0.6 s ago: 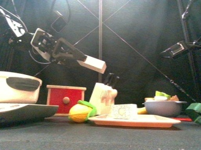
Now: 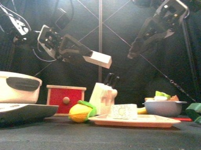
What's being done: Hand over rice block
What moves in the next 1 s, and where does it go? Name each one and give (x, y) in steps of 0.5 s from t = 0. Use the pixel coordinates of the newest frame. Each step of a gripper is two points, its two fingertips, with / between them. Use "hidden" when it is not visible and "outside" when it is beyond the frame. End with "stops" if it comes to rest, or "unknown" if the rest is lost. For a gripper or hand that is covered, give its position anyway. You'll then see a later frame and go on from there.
white rectangular block: (97, 59) (105, 57) (106, 62)
left gripper: (91, 54)/(90, 57) (99, 52)/(97, 55) (101, 56)/(99, 60)
right gripper: (130, 57)/(132, 57) (115, 57)/(116, 61) (111, 64)/(112, 65)

